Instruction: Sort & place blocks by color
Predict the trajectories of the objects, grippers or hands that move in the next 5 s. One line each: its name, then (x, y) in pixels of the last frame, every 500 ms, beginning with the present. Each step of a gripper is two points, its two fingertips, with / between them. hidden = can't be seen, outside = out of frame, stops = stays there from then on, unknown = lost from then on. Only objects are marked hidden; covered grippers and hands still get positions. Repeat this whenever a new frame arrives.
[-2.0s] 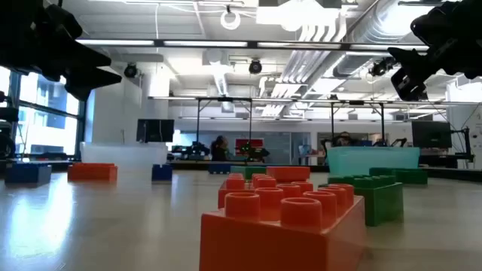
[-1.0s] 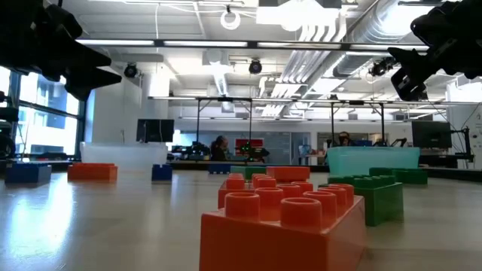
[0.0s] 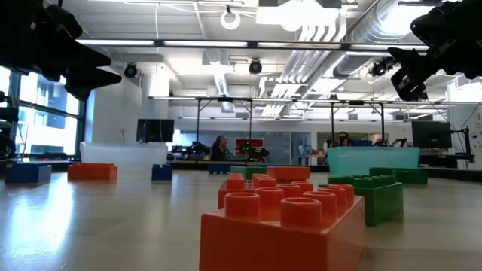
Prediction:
robot's right gripper: (412, 25)/(389, 50) (412, 25)/(389, 50) (412, 25)/(389, 50) (401, 30)/(382, 55) (379, 25)/(369, 50) outside/(369, 1) (362, 15)/(369, 34) (360, 67)/(378, 79) (391, 110)/(413, 111) (398, 130)/(419, 127) (415, 145)/(432, 140)

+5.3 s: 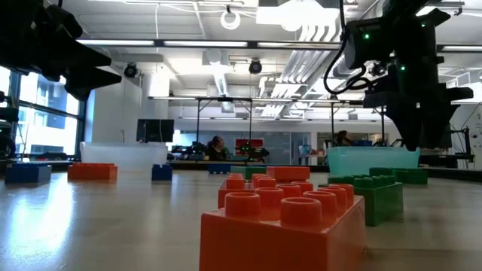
green toy brick: (410, 176) (410, 176) (410, 176) (411, 176) (411, 176) (406, 168) (375, 132) (352, 103) (359, 122) (367, 146) (369, 151)
robot's left gripper: (124, 81)/(116, 68) (124, 81)/(116, 68) (124, 81)/(116, 68) (124, 81)/(116, 69) (124, 81)/(116, 69) (123, 83)/(117, 66) (125, 78)/(120, 59) (129, 50)/(124, 27) (125, 26)/(124, 6) (119, 56)/(121, 39) (82, 84)/(92, 63)
robot's right gripper: (413, 152)/(431, 149) (406, 167)/(425, 166) (399, 168)/(418, 167) (398, 169)/(417, 169) (408, 184)/(427, 185) (407, 174)/(420, 175) (368, 134)/(380, 136) (349, 107)/(358, 108) (363, 128)/(371, 127) (367, 153)/(374, 152) (367, 156)/(376, 154)

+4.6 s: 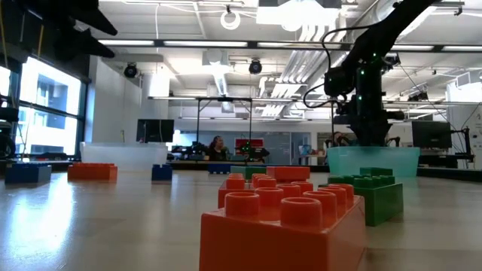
blue toy brick: (28, 174) (28, 174) (28, 174) (28, 174) (28, 174) (28, 174) (28, 174) (28, 174) (28, 174) (28, 174) (42, 163)
robot's left gripper: (116, 59)/(119, 42) (78, 88)/(89, 68) (75, 90)/(89, 71) (68, 93)/(85, 75) (46, 107)/(74, 96) (45, 122)/(77, 117) (38, 139)/(72, 139) (21, 148)/(59, 152) (28, 159)/(66, 162) (25, 169)/(63, 174) (30, 175)/(62, 180)
robot's right gripper: (367, 155)/(374, 153) (367, 156)/(376, 154) (366, 156)/(374, 155) (362, 156)/(376, 155) (364, 156)/(377, 155) (343, 130)/(353, 131) (326, 113)/(336, 115) (322, 112)/(331, 113) stops

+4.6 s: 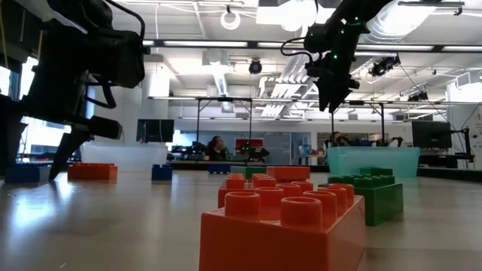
blue toy brick: (28, 174) (46, 160) (63, 146) (88, 125) (122, 98) (128, 104) (133, 123) (131, 141) (132, 150) (135, 167) (135, 167)
robot's left gripper: (24, 172)/(61, 177) (34, 176)/(60, 180) (41, 172)/(58, 174) (100, 128)/(114, 125) (128, 95)/(138, 91) (133, 97)/(141, 97) (132, 120)/(139, 121) (130, 138)/(138, 139) (131, 140)/(140, 141) (131, 140)/(144, 141) (143, 112)/(155, 106)
robot's right gripper: (321, 112)/(330, 113) (323, 112)/(331, 114) (323, 112)/(332, 114) (318, 111)/(327, 113) (299, 102)/(310, 108) (290, 96)/(302, 104) (286, 94)/(298, 102) (284, 91)/(294, 99) (282, 86)/(289, 94) (285, 103)/(287, 110) (297, 129)/(288, 131)

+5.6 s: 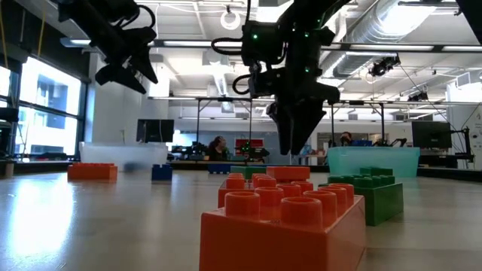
orange toy brick: (288, 174) (288, 174) (288, 169) (268, 135) (218, 63) (213, 31) (207, 5) (204, 3) (202, 2) (203, 2) (186, 26)
robot's left gripper: (145, 90)/(156, 81) (145, 90)/(156, 81) (145, 89)/(156, 81) (148, 88)/(158, 79) (148, 89)/(158, 78) (180, 49)/(178, 32) (195, 9)/outside (197, 2)/outside outside outside (189, 26)/(187, 18)
robot's right gripper: (294, 155)/(285, 156) (300, 176)/(292, 173) (301, 182)/(298, 181) (268, 140)/(268, 140) (220, 70)/(222, 74) (211, 25)/(214, 31) (204, 5)/(205, 13) outside/(199, 5) outside outside/(197, 3) (207, 11)/(214, 26)

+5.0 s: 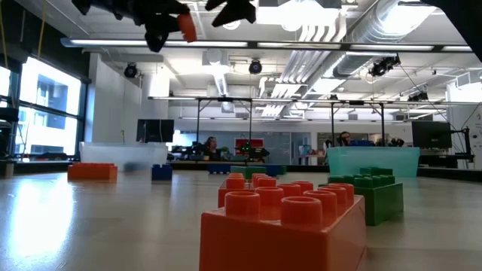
orange toy brick: (186, 26) (129, 38) (81, 23) hidden hidden hidden hidden hidden hidden hidden hidden
robot's left gripper: (189, 26)/(187, 18) (143, 48)/(139, 36) (55, 51)/(50, 34) outside outside outside outside outside outside (69, 66)/(72, 44) (98, 66)/(104, 50)
robot's right gripper: (207, 11)/(214, 26) (238, 47)/(243, 54) (262, 66)/(266, 72) (261, 92)/(267, 97) (263, 119)/(268, 122) (266, 139)/(271, 141) (264, 140)/(269, 143) (262, 147)/(268, 149) (265, 164)/(271, 165) (265, 172)/(271, 171) (271, 172)/(274, 172)

